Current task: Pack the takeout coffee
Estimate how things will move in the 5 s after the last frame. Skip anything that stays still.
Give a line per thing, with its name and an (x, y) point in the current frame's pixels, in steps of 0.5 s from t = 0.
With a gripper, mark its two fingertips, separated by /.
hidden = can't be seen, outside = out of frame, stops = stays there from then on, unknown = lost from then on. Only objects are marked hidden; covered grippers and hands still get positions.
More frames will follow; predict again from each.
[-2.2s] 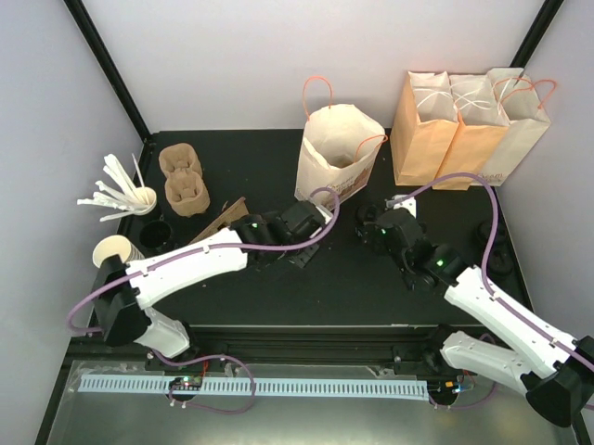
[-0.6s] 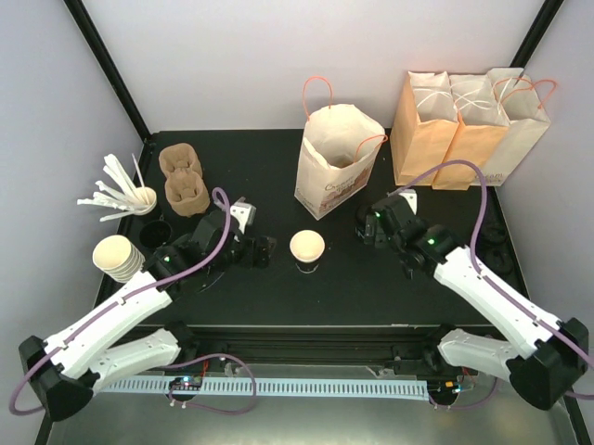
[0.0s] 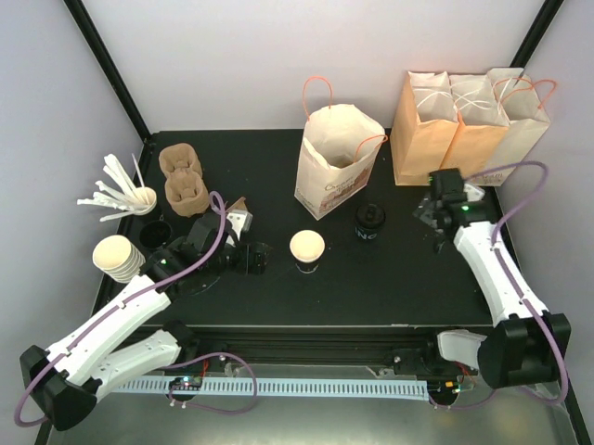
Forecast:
black plastic lid: hidden (491, 233) (491, 233) (491, 233) (491, 233) (489, 227) (414, 231) (343, 237) (312, 241) (307, 244) (306, 244)
left gripper: (272, 248)/(266, 265) (276, 253)/(270, 266) (279, 257)/(273, 268) (280, 258)/(275, 268) (280, 259)/(274, 268) (279, 259)/(274, 268) (278, 258)/(272, 267) (274, 249)/(270, 258) (275, 244)/(271, 251) (281, 244)/(276, 249) (282, 248)/(278, 254)
right gripper: (415, 214)/(429, 199) (476, 239)/(479, 219) (485, 245)/(487, 222) (483, 245)/(485, 222) (483, 245)/(484, 222) (479, 238)/(484, 215) (407, 244)/(407, 217) (339, 251)/(333, 225) (311, 254)/(301, 231) (307, 257)/(295, 235) (305, 258)/(293, 236)

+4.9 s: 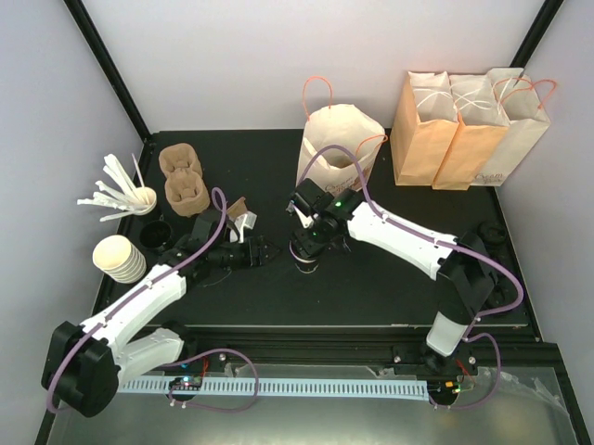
left gripper: (282, 248)/(278, 254) (283, 248)/(278, 254) (285, 248)/(280, 254) (285, 244)/(281, 251) (289, 239)/(285, 246) (291, 230)/(288, 237) (292, 226)/(290, 234) (292, 229)/(290, 236) (291, 231)/(290, 238) (291, 232)/(290, 239) (288, 236)/(286, 243)

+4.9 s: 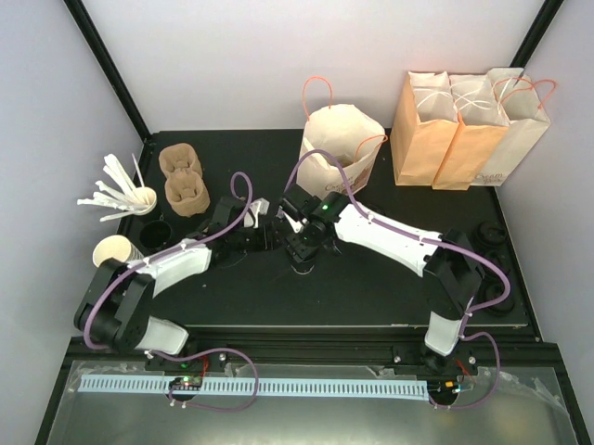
left gripper: (289, 235)/(287, 242) (283, 252)/(280, 259) (290, 267)/(286, 274) (302, 264)/(299, 271) (305, 257)/(304, 265) (305, 256)/(304, 264) (305, 255)/(304, 264) stops
right gripper: (300, 260)/(287, 238) (299, 259)/(286, 237) (297, 258)/(285, 235) (296, 256)/(286, 233) (295, 255)/(287, 232) (293, 255)/(286, 231) (292, 254)/(286, 231) stops

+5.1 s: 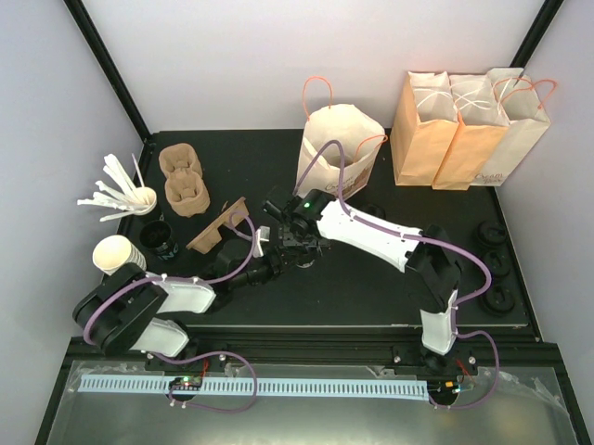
black paper coffee cup: (304, 248) (308, 245) (307, 241) (306, 237) (306, 237) (306, 236) (307, 235) stops
black plastic lid: (303, 239) (307, 237) (306, 232) (305, 228) (305, 228) (305, 227) (306, 226) stops
left gripper: (302, 254)/(300, 262) (297, 252)/(295, 260) (297, 246)/(295, 253) (297, 238)/(294, 246) (294, 233)/(291, 240) (291, 228)/(287, 235) stops
right gripper: (289, 251)/(285, 230) (295, 250)/(290, 228) (309, 247)/(304, 224) (321, 243)/(319, 221) (322, 239)/(320, 221) (323, 235)/(322, 222) (321, 228)/(320, 217) (319, 222)/(318, 213) (317, 221)/(316, 212) (318, 222)/(317, 213) (321, 226)/(320, 217)

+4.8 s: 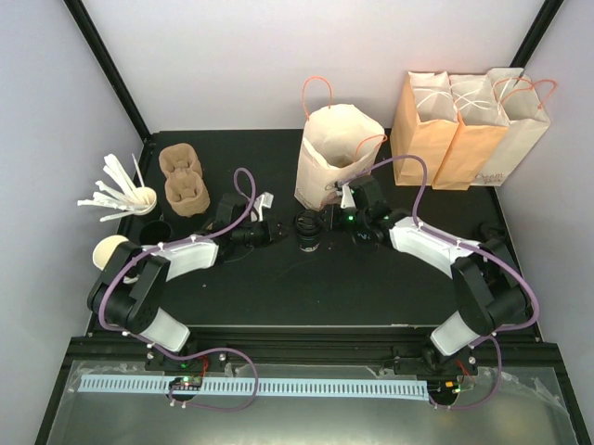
black paper coffee cup: (309, 232) (313, 235) (316, 235) stops
black plastic lid: (309, 222) (312, 226) (315, 225) stops
left gripper: (291, 230)/(287, 236) (293, 222)/(290, 228) (299, 214)/(295, 222) (301, 210)/(297, 217) (295, 242)/(291, 247) (297, 236)/(293, 241) (298, 234)/(294, 240) (299, 232)/(295, 238) stops
right gripper: (319, 223)/(318, 214) (324, 232)/(323, 222) (326, 236)/(325, 225) (330, 229)/(329, 219) (334, 226)/(331, 217) (331, 227)/(330, 218) (331, 227)/(329, 218) (331, 225)/(329, 216) (328, 222)/(326, 212) (329, 222)/(327, 213) (331, 225)/(330, 216)

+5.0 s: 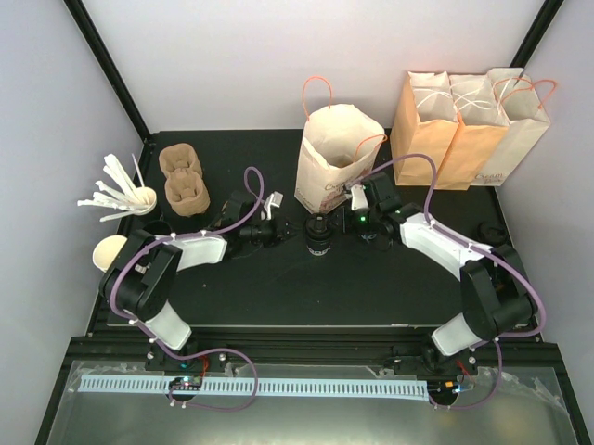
black paper coffee cup: (319, 235) (319, 235) (319, 235) (319, 235) (319, 235) (319, 235) (319, 235) (319, 235) (318, 235) (313, 233) (308, 240)
black plastic lid: (319, 226) (319, 226) (319, 226) (319, 226) (319, 226) (319, 226) hidden hidden hidden (312, 222) (307, 226)
left gripper: (301, 229)/(297, 235) (300, 228)/(296, 235) (298, 209)/(294, 216) (267, 222)/(257, 243) (250, 243)/(240, 272) (247, 235)/(237, 265) (248, 238)/(236, 266) (247, 238)/(236, 267) (247, 238)/(235, 268) (245, 238)/(234, 269) (244, 239)/(232, 272)
right gripper: (331, 225)/(330, 216) (331, 225)/(329, 216) (320, 230)/(317, 216) (331, 234)/(327, 211) (334, 239)/(331, 213) (315, 244)/(310, 220) (308, 245)/(300, 221) (308, 244)/(300, 221) (308, 242)/(299, 220) (306, 235)/(295, 214) (306, 235)/(292, 217)

